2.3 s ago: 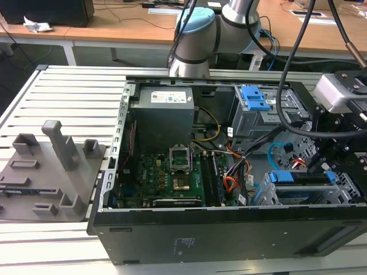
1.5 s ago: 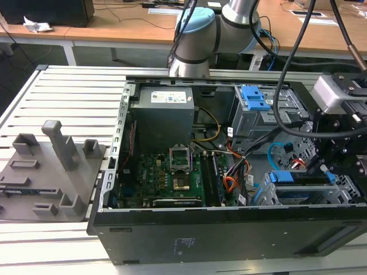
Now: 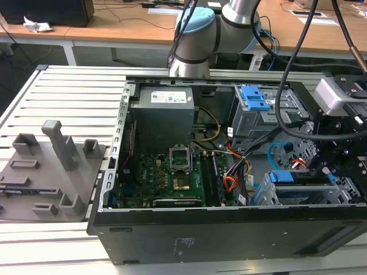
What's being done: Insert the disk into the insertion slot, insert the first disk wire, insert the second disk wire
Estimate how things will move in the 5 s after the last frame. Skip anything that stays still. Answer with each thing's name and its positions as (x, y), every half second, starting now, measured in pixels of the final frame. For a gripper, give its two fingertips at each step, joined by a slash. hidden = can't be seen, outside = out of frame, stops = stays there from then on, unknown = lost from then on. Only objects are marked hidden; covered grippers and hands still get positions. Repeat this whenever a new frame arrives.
gripper: (312, 168)/(316, 175) (319, 159)/(323, 167) (323, 153)/(328, 161) (324, 153)/(328, 161) (324, 153)/(328, 161) (326, 156)/(326, 157) (326, 156)/(326, 157) (324, 156)/(324, 157) (320, 157)/(321, 157) (315, 159)/(315, 159) (309, 160)/(309, 160)

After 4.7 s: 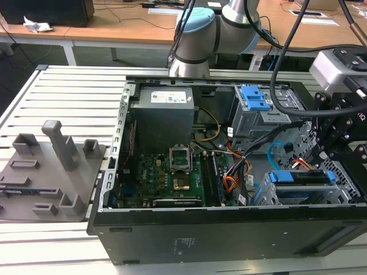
gripper: (312, 159)/(312, 160) (308, 160)/(309, 160) (308, 160)/(308, 160) (308, 160)/(308, 160) (311, 159)/(311, 159) (316, 151)/(316, 152) (316, 151)/(316, 151) (313, 144)/(321, 158) (312, 145)/(321, 158) stops

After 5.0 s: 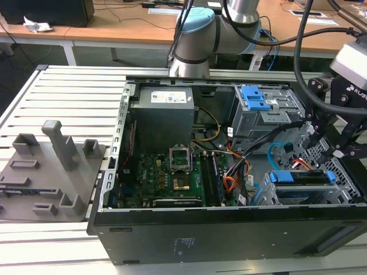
gripper: (310, 146)/(323, 159) (309, 147)/(324, 159) (309, 148)/(325, 159) (308, 146)/(323, 157) (303, 138)/(318, 148) (289, 136)/(303, 146) (285, 140)/(298, 150) (282, 144)/(296, 153) (284, 145)/(293, 152) (287, 147)/(290, 150) (287, 148)/(291, 150)

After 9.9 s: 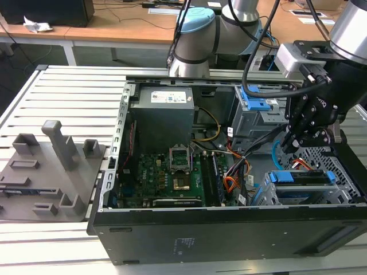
blue SATA cable: (278, 150) (278, 150) (278, 151) (279, 151) (280, 152) (282, 153) (283, 154) (285, 155) (287, 155) stops
gripper: (287, 146)/(289, 149) (287, 146)/(289, 149) (287, 146)/(289, 149) (289, 150)/(290, 153) (290, 153)/(292, 156) (291, 155)/(293, 158) (294, 160)/(295, 163) (300, 161)/(302, 165) (301, 164)/(303, 167) (302, 166)/(304, 170) (303, 168)/(305, 172)

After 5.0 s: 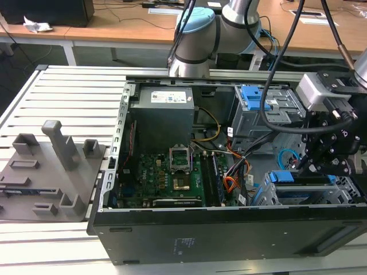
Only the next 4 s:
gripper: (303, 168)/(305, 172) (303, 169)/(305, 172) (304, 165)/(307, 172) (308, 159)/(311, 166) (310, 157)/(314, 164) (310, 156)/(314, 163) (312, 160)/(312, 160) stops

